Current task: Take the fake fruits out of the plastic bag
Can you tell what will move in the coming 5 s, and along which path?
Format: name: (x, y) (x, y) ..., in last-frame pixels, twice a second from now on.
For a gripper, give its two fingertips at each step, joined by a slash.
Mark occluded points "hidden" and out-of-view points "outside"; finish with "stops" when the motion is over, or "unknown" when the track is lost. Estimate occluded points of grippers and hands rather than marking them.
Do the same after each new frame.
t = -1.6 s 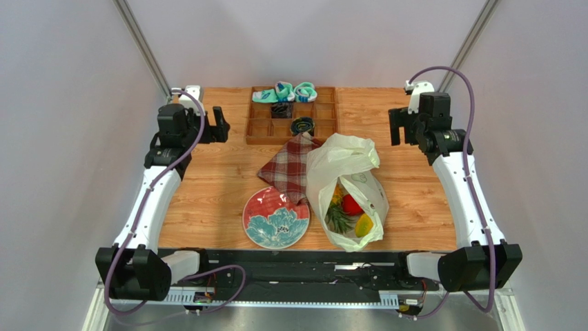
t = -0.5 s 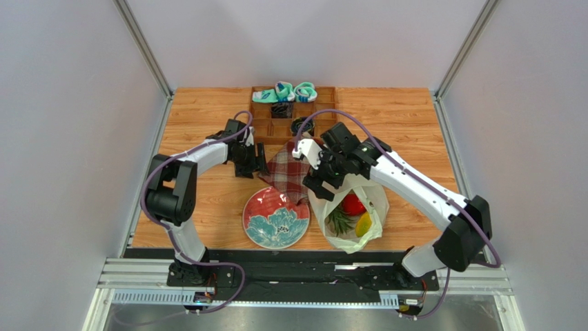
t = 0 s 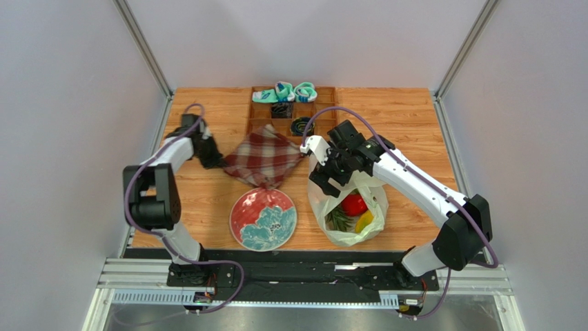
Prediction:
red plaid cloth: (264, 158) (241, 162) (220, 165) stops
red and teal plate: (264, 219) (249, 224) (236, 229) (237, 228) (239, 224) (237, 229) (237, 229) (262, 219) (302, 193) stops
pale green plastic bag: (347, 193) (352, 190) (360, 185) (387, 163) (388, 162) (396, 153) (396, 153) (396, 153) (396, 154) (389, 161) (388, 158)
red bell pepper: (354, 204) (357, 201) (362, 193) (380, 162) (380, 162) hidden (379, 161) stops
orange-pink peach: hidden hidden (368, 195) (388, 169) (389, 169) hidden (388, 169) stops
robot's left gripper: (225, 165)/(225, 165) (199, 176)/(211, 168) (234, 186)/(245, 186) (258, 212)/(265, 214) (269, 204)/(278, 206) (247, 159)/(258, 162) (219, 148)/(231, 148) (227, 151)/(238, 151) (249, 160)/(262, 164) (307, 168)/(322, 182) (358, 166)/(375, 174)
robot's right gripper: (326, 193)/(336, 172) (331, 187)/(341, 164) (366, 179)/(379, 162) (374, 137)/(395, 121) (354, 160)/(374, 146) (291, 193)/(304, 186) (260, 212)/(265, 211) (285, 207)/(285, 207) (320, 180)/(331, 178) (370, 135)/(386, 127) (413, 163)/(431, 148)

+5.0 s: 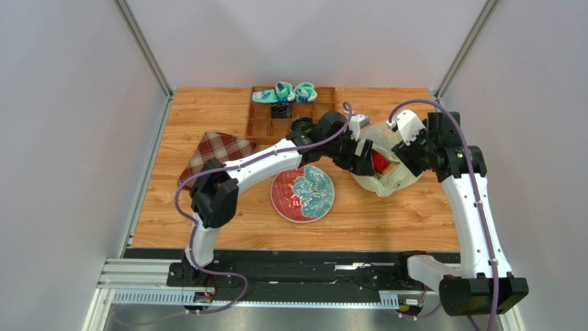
pale green plastic bag: (388, 159) (393, 149) (398, 142) (396, 146) (388, 151) (381, 157) (379, 159) (378, 159) (375, 160) (381, 155) (381, 155)
red bell pepper: (379, 161) hidden hidden (366, 157) (365, 157) (363, 158) (364, 158) (360, 155) (341, 148) (298, 181) (298, 187)
orange-pink peach: (388, 169) hidden hidden hidden hidden (372, 170) (372, 170) (373, 169) (374, 169) hidden hidden
yellow pear-shaped fruit: hidden hidden hidden (414, 145) hidden hidden (411, 161) hidden hidden hidden hidden
robot's left gripper: (358, 166)/(375, 174) (371, 181)/(372, 181) (349, 125)/(349, 125) (345, 163)/(345, 163) (330, 168)/(330, 168) (325, 172)/(325, 172) (325, 172)/(325, 172) (328, 169)/(328, 169) (304, 139)/(322, 148) (244, 126)/(270, 136) (242, 133)/(268, 143)
robot's right gripper: (413, 163)/(431, 148) (430, 162)/(432, 160) (482, 130)/(482, 130) (408, 138)/(434, 126) (371, 163)/(381, 160) (367, 180)/(383, 176) (355, 159)/(377, 154) (361, 156)/(373, 152) (341, 160)/(351, 148) (298, 189)/(302, 176) (287, 199)/(295, 177)

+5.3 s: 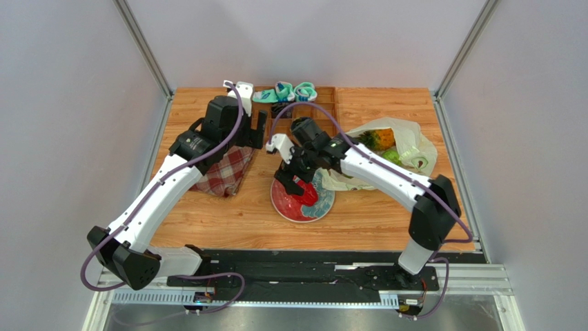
yellow-green mango: hidden (345, 166) (347, 162) (348, 156) (314, 171) (317, 168) (317, 181) stops
bumpy green round fruit: (391, 159) hidden hidden hidden hidden hidden hidden hidden hidden hidden (366, 148)
robot's left gripper: (234, 127)/(262, 133) (249, 133)/(274, 139) (248, 136)/(273, 143) (252, 137)/(276, 143) (255, 137)/(278, 143) (243, 138)/(267, 144) (253, 139)/(276, 144) stops
robot's right gripper: (288, 191)/(297, 170) (340, 156)/(348, 149) (341, 166)/(354, 153) (348, 157)/(357, 149) (332, 176)/(338, 163) (307, 170)/(311, 158) (320, 191)/(326, 174) (355, 151)/(365, 139) (385, 161)/(394, 152) (394, 162)/(404, 153) (388, 142)/(400, 132)

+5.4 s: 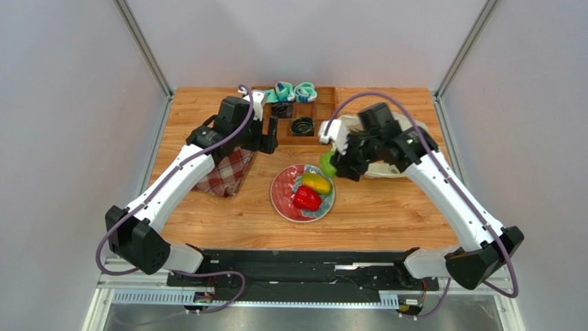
pale green plastic bag: (381, 147) (385, 145) (387, 144) (383, 147) (378, 149) (377, 147) (377, 155) (376, 172) (378, 181) stops
bumpy green round fruit: (330, 164) (326, 188) (324, 198) stops
toy pineapple: hidden (378, 138) (378, 138) (377, 139) (376, 139) hidden hidden (392, 178) (387, 191) (391, 197) (390, 189)
orange-pink peach: hidden hidden hidden hidden (374, 159) (373, 156) (366, 160) (359, 165) hidden hidden hidden
robot's left gripper: (253, 138)/(276, 143) (246, 132)/(270, 139) (246, 132)/(270, 139) (248, 136)/(272, 141) (249, 137)/(272, 142) (249, 139)/(272, 145) (249, 138)/(272, 144) (266, 142)/(286, 148) (276, 145)/(294, 152) stops
robot's right gripper: (339, 174)/(343, 159) (336, 208)/(338, 194) (333, 210)/(338, 186) (357, 162)/(364, 146) (363, 147)/(368, 126) (364, 134)/(365, 124) (369, 120)/(370, 119) (372, 178)/(373, 176) (374, 196)/(384, 184) (377, 189)/(377, 189) (384, 192)/(384, 191)

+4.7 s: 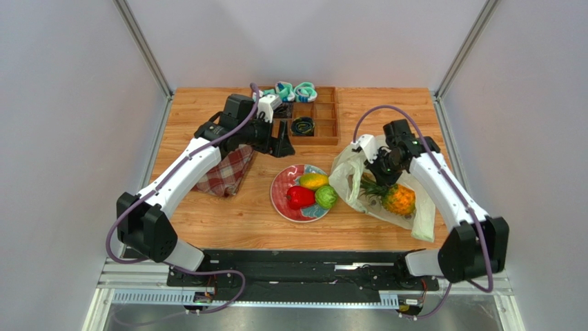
pale green plastic bag: (382, 186) (378, 180) (380, 169) (381, 169) (382, 186) (382, 189) (381, 187) (384, 187) (386, 178) (379, 171) (371, 182)
toy pineapple: (392, 197) (388, 184) (403, 165) (410, 162) (401, 194) hidden hidden hidden (424, 173) (390, 162) (359, 155)
orange-pink peach: hidden (368, 157) (358, 164) hidden hidden hidden hidden hidden hidden (356, 162) hidden
robot's left gripper: (276, 146)/(294, 152) (279, 143)/(297, 148) (280, 142)/(297, 147) (280, 142)/(298, 147) (282, 141)/(299, 145) (279, 139)/(296, 145) (275, 139)/(294, 145) (273, 139)/(292, 147) (274, 139)/(292, 147) (282, 135)/(300, 141) (280, 136)/(298, 143)
robot's right gripper: (379, 183)/(379, 183) (378, 176)/(378, 176) (392, 151)/(392, 151) (448, 151)/(448, 151) (418, 133)/(418, 133) (404, 208)/(404, 201) (401, 220)/(392, 203) (391, 217)/(388, 211) (397, 183)/(397, 182) (377, 128)/(377, 127) (349, 123)/(350, 123)

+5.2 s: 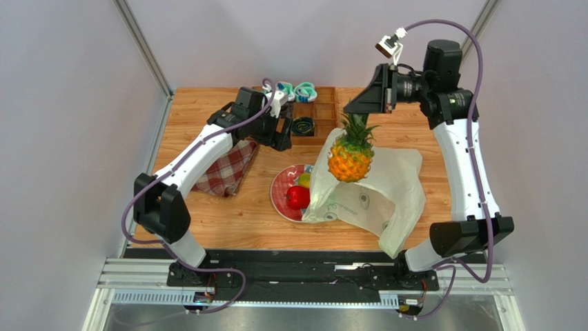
toy pineapple: (351, 154) (300, 152) (291, 162) (288, 158) (294, 161) (294, 165) (295, 170) (293, 172) (292, 173) stops
robot's left gripper: (271, 137)/(290, 145) (193, 112)/(219, 112) (200, 127)/(226, 129) (210, 129)/(234, 132) (212, 127)/(236, 129) (213, 128)/(237, 130) (214, 127)/(238, 129) (215, 130)/(238, 132) (254, 151)/(271, 164) (294, 184)/(302, 203) (319, 188)/(322, 194)
robot's right gripper: (343, 109)/(343, 109) (277, 115)/(278, 115) (271, 135)/(271, 135) (271, 135)/(271, 134) (277, 142)/(278, 141) (273, 152)/(274, 152) (276, 153)/(277, 152) (276, 157)/(285, 148) (311, 140)/(331, 118) (351, 198)/(353, 193) (361, 191)/(363, 187)

